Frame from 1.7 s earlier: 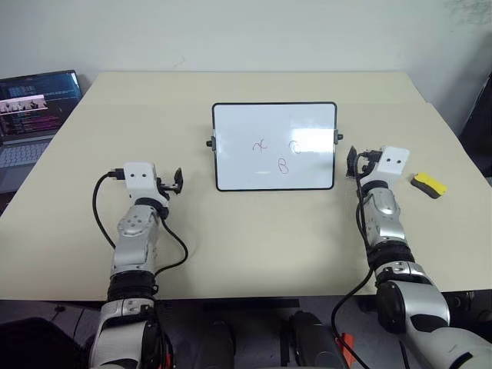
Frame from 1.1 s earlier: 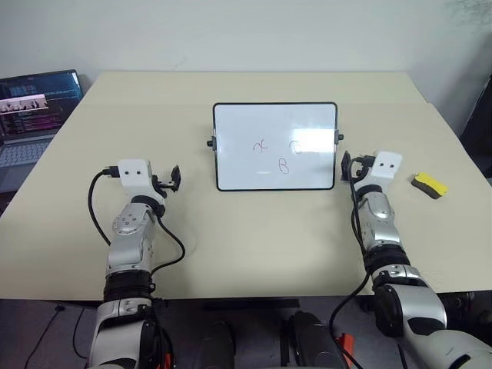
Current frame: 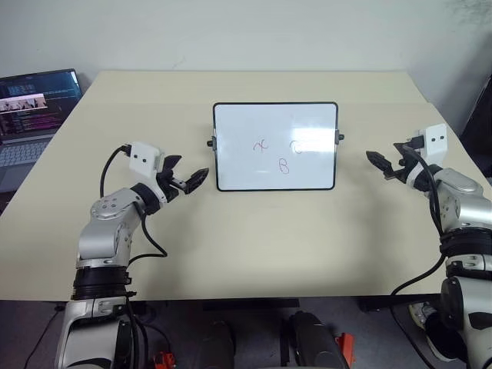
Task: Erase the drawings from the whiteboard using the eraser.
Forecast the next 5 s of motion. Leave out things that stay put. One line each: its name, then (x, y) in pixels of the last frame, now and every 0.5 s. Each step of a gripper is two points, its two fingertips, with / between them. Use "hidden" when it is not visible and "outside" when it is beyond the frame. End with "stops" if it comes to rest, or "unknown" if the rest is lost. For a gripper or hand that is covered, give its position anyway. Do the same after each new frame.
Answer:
yellow and black eraser: hidden hidden (429, 185) (429, 185) (429, 185) (428, 185) (427, 185) (427, 185) (426, 185) (425, 184) (415, 188)
left gripper: (208, 168)/(181, 156) (241, 178)/(218, 161) (274, 188)/(254, 165) (312, 192)/(293, 168) (329, 193)/(311, 168) (330, 193)/(311, 167) (327, 191)/(307, 166) (324, 189)/(304, 164) (320, 187)/(299, 163) (315, 185)/(294, 162) (314, 184)/(292, 161)
right gripper: (366, 151)/(394, 143) (369, 147)/(397, 138) (371, 143)/(400, 134) (401, 147)/(430, 135) (412, 162)/(437, 143) (411, 178)/(430, 154) (408, 193)/(421, 165) (407, 194)/(419, 166) (405, 187)/(420, 161) (400, 194)/(415, 169) (392, 198)/(413, 172)

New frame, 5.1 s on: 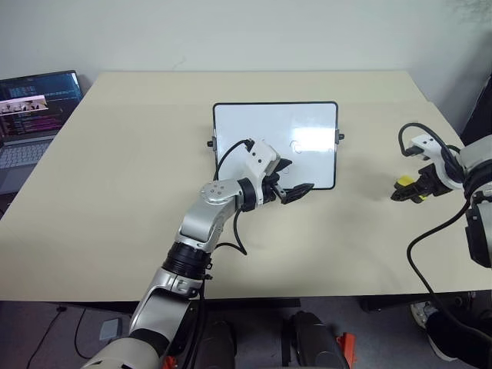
yellow and black eraser: (412, 189) (412, 189) (412, 189) (412, 189) (411, 189) (406, 191) (391, 148) (324, 121) (283, 122) (268, 133) (264, 131)
left gripper: (314, 184)/(292, 161) (314, 184)/(292, 161) (312, 183)/(290, 161) (311, 182)/(288, 161) (306, 181)/(283, 160) (305, 181)/(282, 160) (292, 184)/(269, 163) (258, 174)/(232, 155) (242, 175)/(216, 156) (240, 180)/(215, 161) (240, 183)/(214, 162)
right gripper: (391, 198)/(413, 172) (398, 181)/(423, 158) (397, 190)/(417, 167) (395, 200)/(411, 175) (394, 201)/(411, 176) (399, 194)/(409, 182) (384, 152)/(394, 141) (319, 129)/(329, 115) (278, 130)/(288, 115) (261, 139)/(270, 126) (258, 139)/(266, 125)

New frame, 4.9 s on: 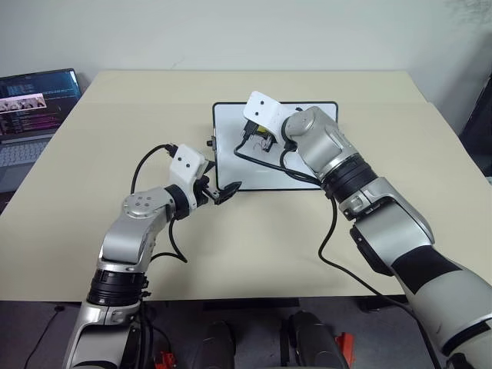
yellow and black eraser: (264, 131) hidden hidden hidden (266, 128) (251, 153) (242, 168) hidden (338, 140) (342, 137) (346, 134)
left gripper: (241, 182)/(215, 162) (233, 185)/(209, 163) (225, 187)/(202, 163) (224, 185)/(200, 161) (224, 183)/(201, 158) (224, 184)/(201, 159) (225, 184)/(202, 158) (229, 181)/(206, 154) (229, 180)/(207, 150) stops
right gripper: (258, 137)/(267, 124) (257, 146)/(264, 132) (256, 155)/(260, 140) (260, 151)/(263, 136) (263, 135)/(267, 121) (250, 160)/(251, 145) (260, 161)/(262, 146) (304, 145)/(310, 130) (333, 146)/(341, 132) (336, 143)/(344, 129) (340, 140)/(348, 126)

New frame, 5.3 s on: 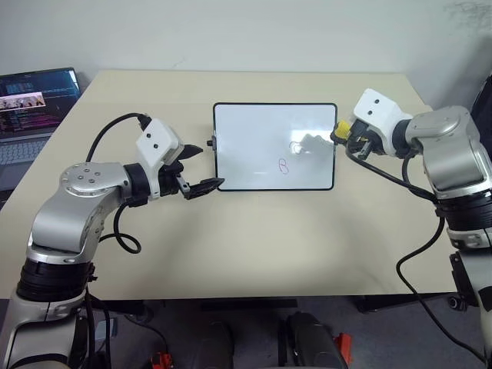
yellow and black eraser: (347, 134) (341, 136) (334, 125) (324, 128) (302, 136) hidden hidden hidden hidden hidden (326, 145)
left gripper: (224, 180)/(203, 150) (227, 174)/(204, 144) (227, 171)/(204, 140) (228, 176)/(206, 146) (234, 190)/(214, 160) (238, 192)/(218, 162) (224, 188)/(204, 158) (223, 188)/(203, 158) (220, 187)/(200, 158) (217, 187)/(197, 157) (213, 185)/(191, 157)
right gripper: (341, 140)/(349, 126) (334, 142)/(343, 128) (327, 131)/(337, 118) (318, 135)/(327, 121) (297, 140)/(303, 126) (296, 135)/(301, 120) (287, 148)/(291, 134) (281, 162)/(284, 148) (295, 152)/(300, 138) (307, 153)/(312, 138) (321, 150)/(327, 135)

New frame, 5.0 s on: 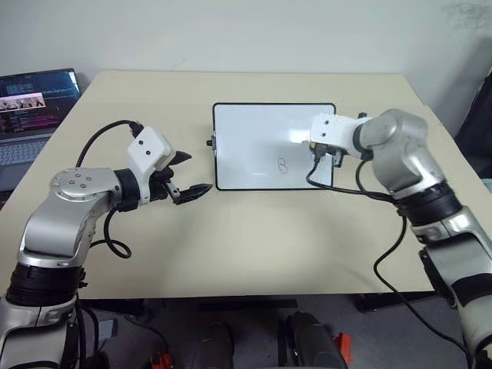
yellow and black eraser: (326, 145) (350, 157) (343, 138) (334, 124) (326, 117) (323, 115) (298, 133) (290, 142) hidden hidden hidden
left gripper: (213, 185)/(191, 157) (205, 186)/(184, 157) (205, 182)/(183, 153) (204, 177)/(182, 148) (204, 176)/(183, 146) (205, 177)/(184, 147) (209, 185)/(187, 155) (222, 199)/(203, 171) (224, 202)/(206, 173) (223, 201)/(204, 173) (222, 201)/(202, 172)
right gripper: (321, 150)/(327, 135) (344, 162)/(351, 148) (337, 144)/(345, 129) (328, 130)/(337, 116) (320, 124)/(329, 110) (316, 122)/(326, 108) (293, 139)/(301, 125) (285, 148)/(292, 133) (281, 155)/(287, 140) (278, 166)/(283, 151) (276, 178)/(279, 163)

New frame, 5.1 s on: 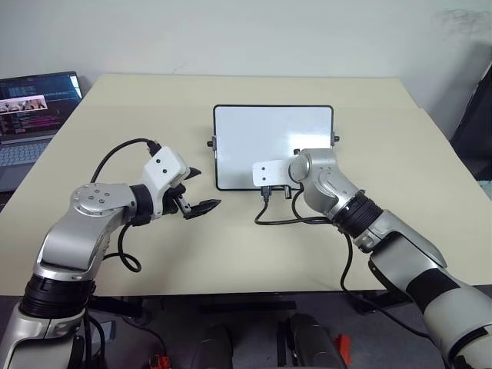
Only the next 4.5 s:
yellow and black eraser: hidden (303, 177) (359, 163) (396, 190) (414, 195) (409, 198) (409, 198) hidden (414, 201) (414, 201)
left gripper: (221, 201)/(201, 172) (225, 199)/(205, 171) (247, 196)/(228, 165) (285, 205)/(271, 172) (296, 212)/(283, 180) (288, 206)/(274, 173) (255, 176)/(232, 152) (203, 141)/(168, 137) (192, 164)/(156, 165) (194, 169)/(157, 171)
right gripper: (275, 180)/(278, 165) (298, 183)/(304, 169) (353, 169)/(363, 156) (390, 194)/(399, 183) (408, 199)/(417, 188) (388, 188)/(408, 172) (368, 163)/(398, 151) (348, 153)/(383, 146) (349, 155)/(385, 159) (341, 165)/(377, 168)

